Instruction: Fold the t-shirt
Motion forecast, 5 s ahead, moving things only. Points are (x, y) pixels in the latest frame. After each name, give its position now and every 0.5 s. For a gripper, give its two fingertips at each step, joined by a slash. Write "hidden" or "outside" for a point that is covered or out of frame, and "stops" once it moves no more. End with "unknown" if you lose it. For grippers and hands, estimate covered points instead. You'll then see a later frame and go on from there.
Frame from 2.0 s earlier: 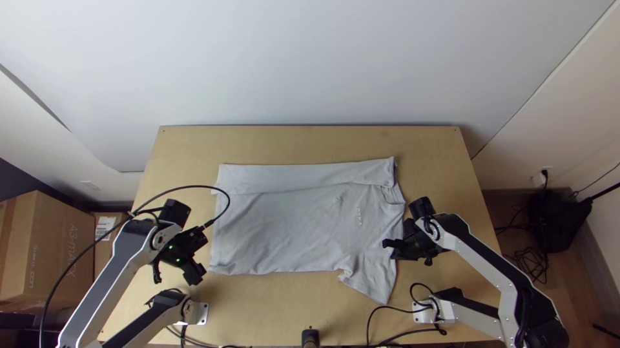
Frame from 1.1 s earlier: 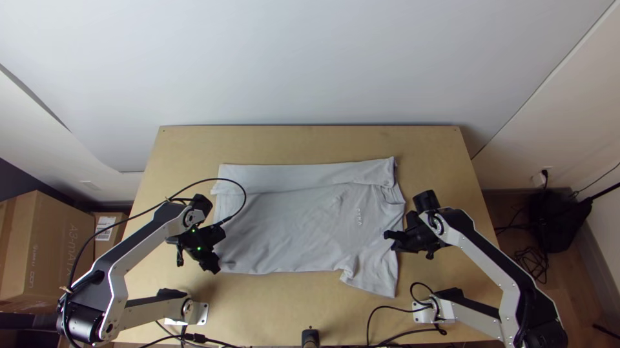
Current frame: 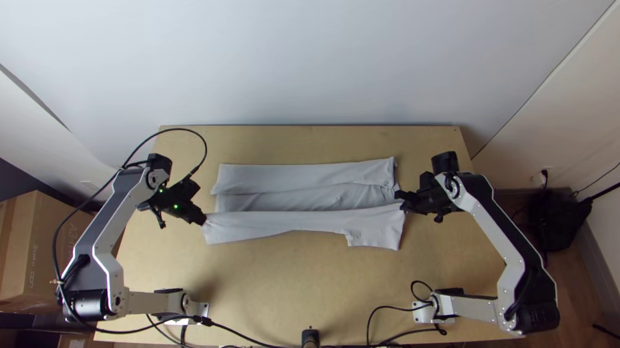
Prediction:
light grey t-shirt: (306, 200) (306, 193) (307, 188) (308, 187) (308, 187) (308, 187) (308, 187) (307, 187) (297, 188) (261, 190) (234, 190)
robot's left gripper: (197, 214)/(214, 226) (205, 188)/(220, 198) (210, 167)/(226, 177) (224, 173)/(224, 173) (217, 168)/(233, 174) (205, 177)/(219, 178) (209, 186)/(222, 186) (235, 187)/(249, 190) (215, 193)/(230, 193) (165, 205)/(182, 205) (151, 172)/(176, 181)
robot's right gripper: (389, 204)/(413, 211) (383, 181)/(406, 188) (379, 161)/(400, 168) (372, 161)/(393, 168) (374, 156)/(396, 162) (377, 131)/(394, 143) (376, 123)/(383, 143) (378, 120)/(385, 140) (387, 121)/(394, 140) (390, 126)/(397, 144) (396, 142)/(413, 156)

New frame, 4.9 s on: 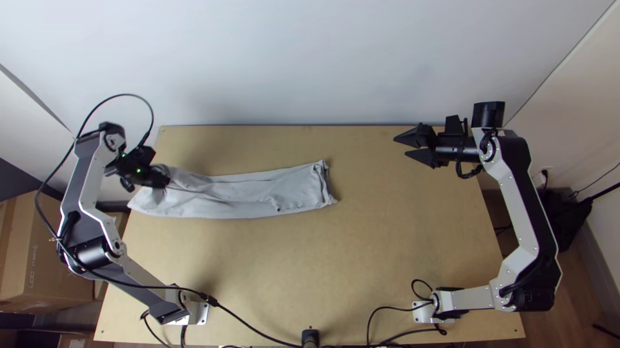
light grey t-shirt: (234, 191) (237, 184) (261, 186) (273, 187) (282, 189) stops
robot's left gripper: (153, 183)/(176, 188) (160, 143)/(188, 159) (202, 139)/(225, 162) (250, 149)/(266, 173) (277, 163)/(289, 186) (302, 162)/(313, 185) (308, 128)/(329, 152) (232, 98)/(265, 118) (185, 101)/(222, 117) (171, 106)/(210, 121) (170, 106)/(209, 121)
robot's right gripper: (393, 136)/(406, 152) (401, 160)/(421, 171) (410, 168)/(431, 180) (412, 187)/(433, 197) (408, 201)/(428, 211) (403, 213)/(424, 222) (376, 203)/(397, 208) (312, 193)/(337, 194) (291, 204)/(315, 203) (284, 205)/(307, 203) (298, 191)/(322, 190)

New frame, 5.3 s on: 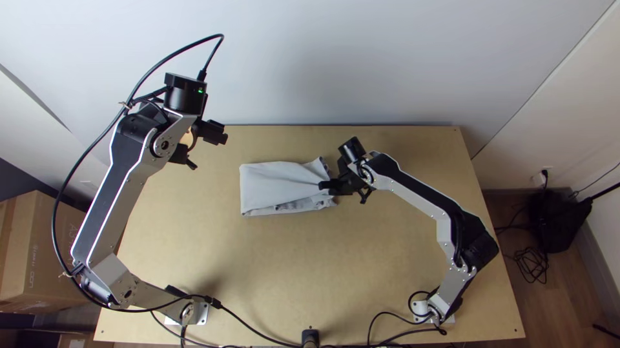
light grey t-shirt: (287, 188) (289, 188) (290, 189) (292, 187) (306, 181) (355, 160) (411, 151) (429, 152) (432, 153) stops
robot's left gripper: (172, 108)/(210, 123) (172, 107)/(210, 123) (166, 108)/(204, 123) (161, 107)/(199, 122) (160, 107)/(198, 122) (159, 106)/(197, 121) (161, 104)/(199, 119) (160, 100)/(199, 115) (98, 82)/(147, 88) (37, 105)/(93, 99) (78, 187)/(126, 179)
robot's right gripper: (317, 192)/(341, 192) (330, 194)/(352, 195) (325, 165)/(341, 172) (313, 175)/(328, 183) (314, 178)/(328, 185) (377, 152)/(388, 164) (439, 149)/(447, 166) (471, 162)/(483, 178) (554, 82)/(589, 93) (602, 35)/outside (532, 172)/(589, 173)

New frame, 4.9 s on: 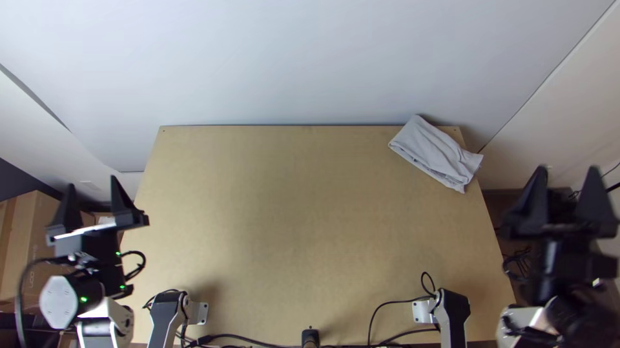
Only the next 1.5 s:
robot's left gripper: (71, 179)/(120, 172) (127, 205)/(163, 198) (152, 213)/(184, 208) (153, 213)/(184, 208)
robot's right gripper: (545, 156)/(602, 157) (460, 198)/(495, 202) (447, 209)/(475, 218) (445, 212)/(472, 221)

